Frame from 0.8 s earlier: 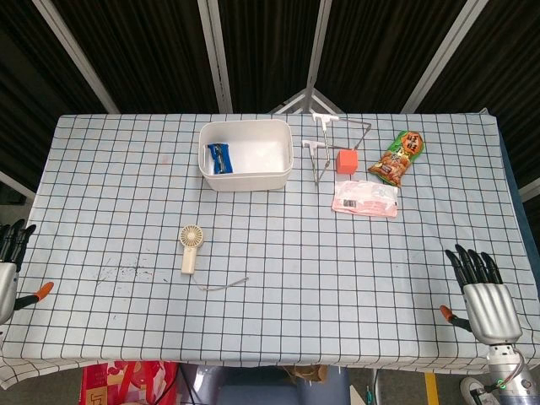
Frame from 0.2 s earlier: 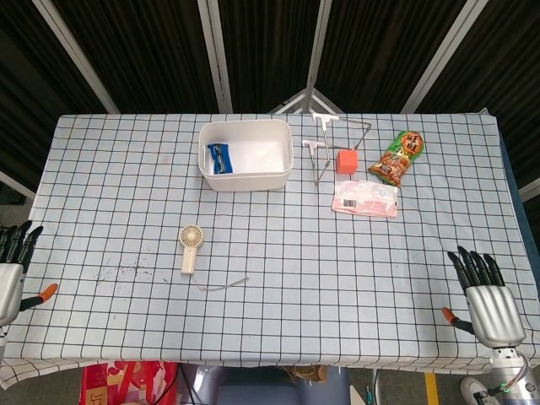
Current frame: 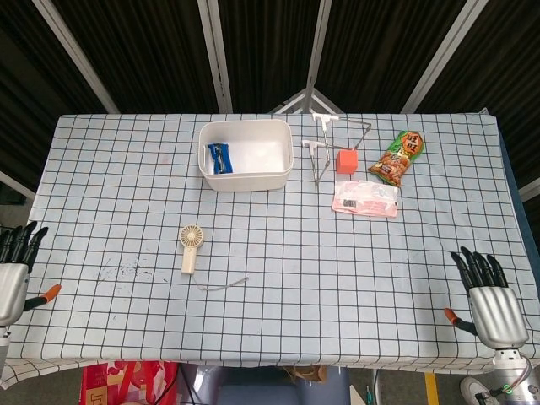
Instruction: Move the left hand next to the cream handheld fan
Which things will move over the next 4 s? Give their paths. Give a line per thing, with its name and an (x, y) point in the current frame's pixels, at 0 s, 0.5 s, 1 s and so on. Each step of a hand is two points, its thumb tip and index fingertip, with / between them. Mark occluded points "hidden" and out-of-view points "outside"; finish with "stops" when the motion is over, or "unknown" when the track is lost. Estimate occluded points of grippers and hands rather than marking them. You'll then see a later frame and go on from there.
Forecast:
left robot hand: (59, 286)/(46, 229) (85, 272)/(89, 226) (148, 272)/(162, 242) (167, 272)/(179, 244) (177, 277)/(189, 250) (177, 277)/(188, 250) (176, 276)/(188, 249) (176, 273)/(187, 243) (177, 270)/(187, 236)

